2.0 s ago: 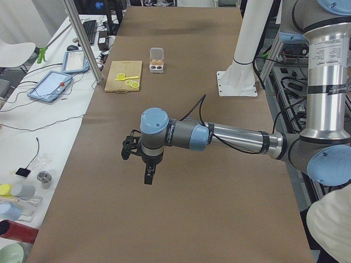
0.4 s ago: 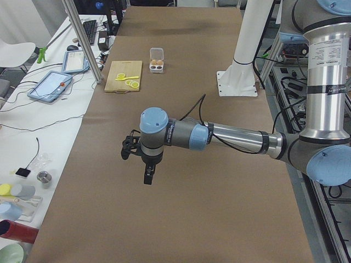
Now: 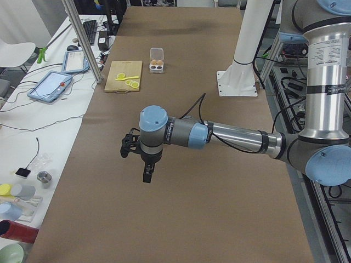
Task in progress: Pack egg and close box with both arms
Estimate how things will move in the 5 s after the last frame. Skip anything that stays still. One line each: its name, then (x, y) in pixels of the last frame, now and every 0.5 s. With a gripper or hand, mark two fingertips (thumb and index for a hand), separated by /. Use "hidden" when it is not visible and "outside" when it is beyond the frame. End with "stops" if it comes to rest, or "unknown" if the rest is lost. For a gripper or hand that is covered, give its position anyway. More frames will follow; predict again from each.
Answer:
yellow tape roll: hidden hidden hidden (37, 16) (27, 24) (22, 39) (20, 49) (19, 50) (19, 52) (19, 54) (19, 56)
human hand: outside outside outside (38, 14)/(44, 19) (27, 20)/(34, 25) (21, 36)/(27, 40) (18, 46)/(24, 50) (18, 48)/(24, 51) (18, 50)/(24, 53) (17, 52)/(23, 55) (17, 55)/(23, 57)
robot's left gripper: (148, 181)/(153, 162) (147, 180)/(152, 161) (142, 178)/(148, 159) (135, 165)/(142, 148) (141, 140)/(145, 125) (148, 128)/(151, 115) (149, 127)/(152, 117) (150, 131)/(153, 121) (151, 131)/(154, 122) stops

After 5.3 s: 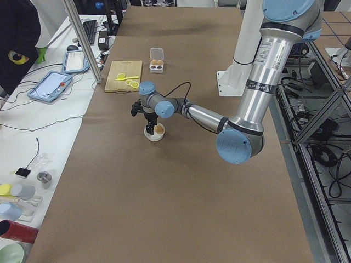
yellow tape roll: (19, 58) (22, 56) (25, 54) (38, 38) (47, 33) (50, 40) (52, 47) (54, 54) stops
human hand: (17, 56)/(23, 59) (20, 54)/(27, 57) (23, 52)/(30, 55) (36, 35)/(44, 38) (45, 30)/(55, 33) (48, 37)/(57, 40) (50, 44)/(57, 47) (51, 52)/(57, 55) (52, 54)/(57, 57) stops

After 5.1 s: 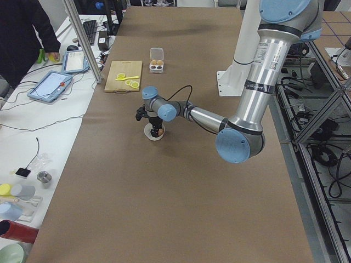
brown egg: (159, 131) (158, 129) (157, 127) (154, 119) (148, 104) hidden hidden hidden hidden hidden hidden
robot's left gripper: (157, 138)/(160, 130) (158, 137)/(160, 130) (157, 135)/(160, 127) (152, 127)/(154, 119) (145, 106)/(147, 98) (151, 86)/(151, 78) (155, 72)/(154, 64) (154, 66)/(153, 58) (153, 62)/(153, 55) (156, 65)/(156, 57) (157, 66)/(157, 59)

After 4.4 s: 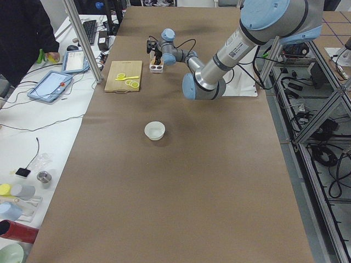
yellow tape roll: (54, 56) (54, 56) (54, 56) (54, 56) (54, 56) (54, 56) (41, 49) (23, 39) (13, 34) (14, 36) (15, 36)
human hand: (49, 56)/(56, 59) (49, 55)/(57, 59) (49, 55)/(57, 59) (50, 55)/(57, 59) (50, 55)/(57, 59) (50, 54)/(57, 58) (38, 45)/(44, 50) (21, 33)/(28, 40) (12, 27)/(19, 35) stops
robot's left gripper: (155, 64)/(155, 57) (157, 66)/(157, 59) (156, 66)/(156, 59) (152, 67)/(152, 57) (145, 68)/(145, 57) (142, 77)/(142, 65) (140, 89)/(142, 76) (135, 97)/(138, 84) (134, 97)/(136, 84) stops
robot's right gripper: (170, 4)/outside (170, 5)/(170, 1) (171, 5)/(171, 1) (170, 5)/(170, 1) (170, 5)/(170, 2) (168, 8)/(168, 5) (165, 19)/(165, 17) (161, 36)/(161, 35) (161, 45)/(161, 45) (159, 49)/(159, 49) (157, 53)/(157, 53)

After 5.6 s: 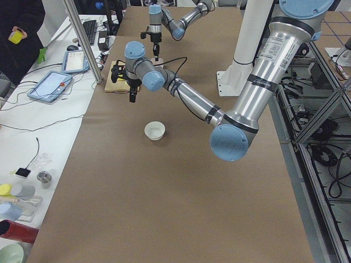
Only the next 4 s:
human hand: (14, 30)/(22, 37) (15, 31)/(23, 39) (16, 33)/(24, 41) stops
robot's left gripper: (133, 102)/(135, 88) (133, 107)/(135, 93) (127, 126)/(131, 112) (128, 149)/(133, 134) (132, 166)/(138, 150) (141, 177)/(145, 160) (144, 183)/(147, 165) (145, 187)/(148, 167) (146, 185)/(149, 166)
robot's right gripper: (157, 61)/(157, 61) (156, 56)/(157, 55) (155, 32)/(156, 28) (162, 15)/(161, 9) (169, 4)/outside (176, 2)/outside (174, 4)/outside stops

